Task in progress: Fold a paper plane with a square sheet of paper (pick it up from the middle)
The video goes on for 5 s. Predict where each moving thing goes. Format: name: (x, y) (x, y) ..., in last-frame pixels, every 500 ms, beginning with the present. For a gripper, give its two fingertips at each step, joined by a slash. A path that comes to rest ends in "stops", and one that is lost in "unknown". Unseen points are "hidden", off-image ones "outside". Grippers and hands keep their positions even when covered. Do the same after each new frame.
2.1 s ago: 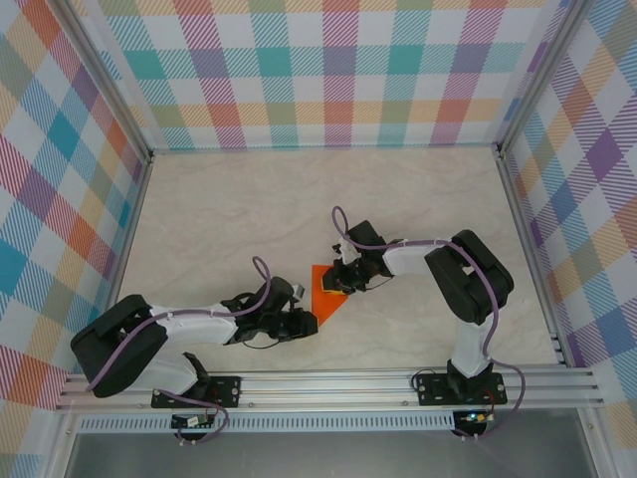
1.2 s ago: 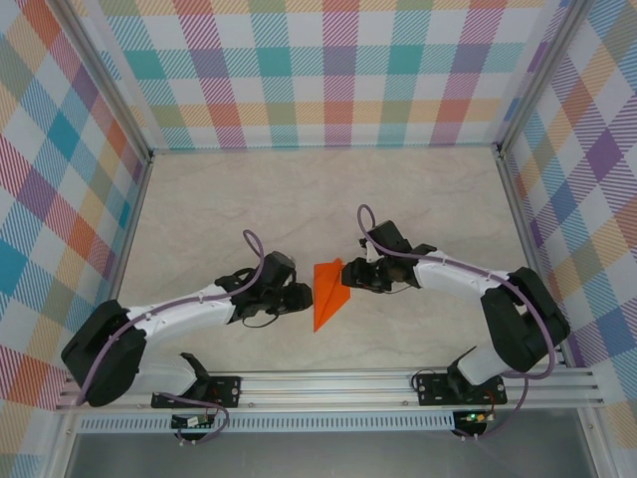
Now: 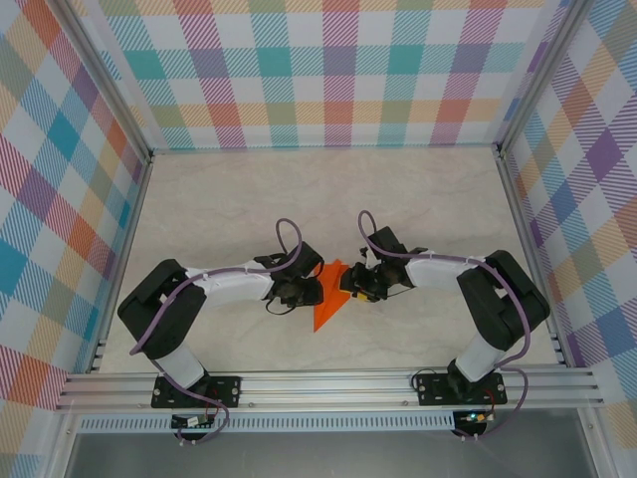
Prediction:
robot's right gripper: (340, 290)/(352, 295) (342, 290)/(351, 295) (338, 291)/(346, 295) (344, 289)/(355, 294) (342, 290)/(351, 294) (342, 290)/(351, 293) (336, 291)/(345, 295) (329, 287)/(340, 293) (319, 276)/(332, 283) (317, 262)/(330, 268) (325, 277)/(330, 280)

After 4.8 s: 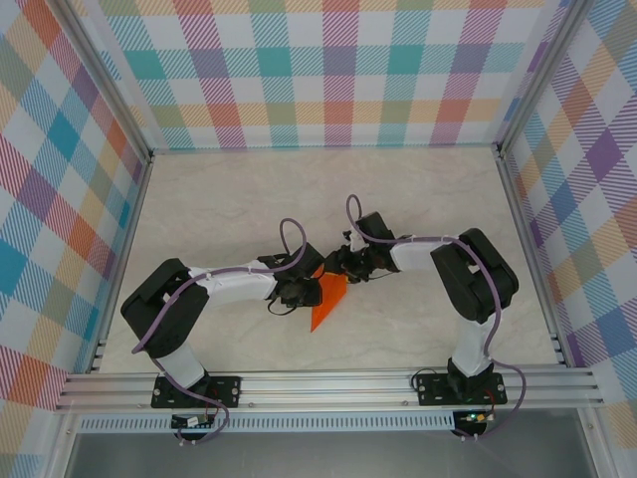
orange folded paper: (326, 292) (327, 288) (352, 267) (372, 288) (345, 296) (331, 295) (331, 295) (331, 294) stops
robot's left gripper: (308, 300)/(317, 300) (308, 300)/(317, 300) (285, 288)/(297, 286) (252, 291)/(267, 286) (238, 297)/(255, 290) (257, 301)/(280, 292) (278, 292)/(302, 285) (285, 292)/(309, 286) (286, 292)/(309, 286) (290, 293)/(313, 287) (290, 289)/(313, 282)
robot's right gripper: (323, 272)/(331, 276) (326, 281)/(326, 281) (347, 257)/(347, 257) (377, 268)/(378, 267) (320, 289)/(334, 282) (343, 255)/(373, 258) (340, 290)/(358, 290) (337, 297)/(349, 298) (340, 297)/(342, 297) (345, 289)/(355, 295) (347, 294)/(350, 295)

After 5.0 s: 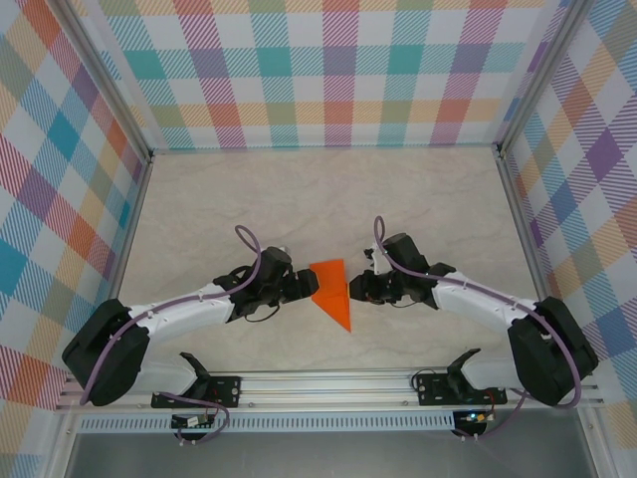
robot's left gripper: (290, 289)/(313, 282) (289, 289)/(312, 282) (295, 296)/(317, 290) (302, 295)/(321, 289) (311, 297)/(326, 291) (324, 292)/(333, 288) (328, 287)/(328, 287) stops
robot's right gripper: (348, 294)/(352, 295) (336, 300)/(339, 301) (342, 301)/(345, 301) (344, 303)/(346, 304) (344, 303)/(346, 304) (344, 303)/(346, 304) (345, 299)/(352, 301) (348, 317)/(361, 310) (339, 327)/(351, 315) (332, 319)/(343, 307) (333, 316)/(341, 306)

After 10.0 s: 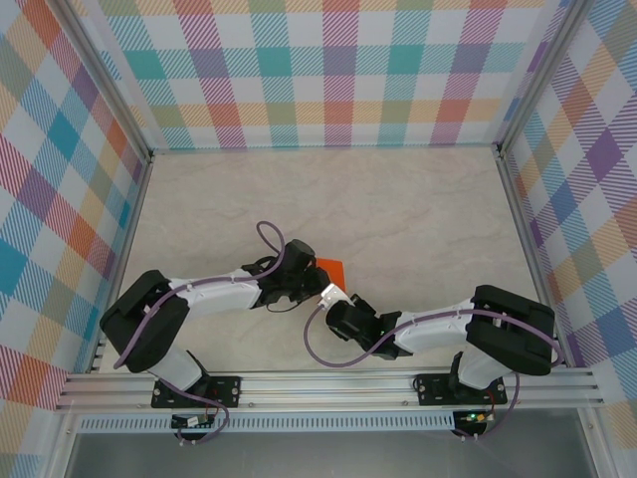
robot's left gripper: (321, 287)/(328, 284) (294, 281)/(312, 272) (289, 284)/(307, 275) (297, 287)/(313, 278) (313, 288)/(322, 283) (326, 288)/(335, 284) (333, 285)/(341, 281) stops
robot's right gripper: (338, 305)/(339, 305) (335, 306)/(336, 306) (337, 306)/(337, 306) (337, 305)/(339, 305) (343, 304)/(345, 304) (343, 304)/(344, 304) (342, 303)/(344, 304) (341, 302)/(345, 304) (347, 306)/(350, 307) (347, 312)/(349, 313) (351, 317)/(352, 318)

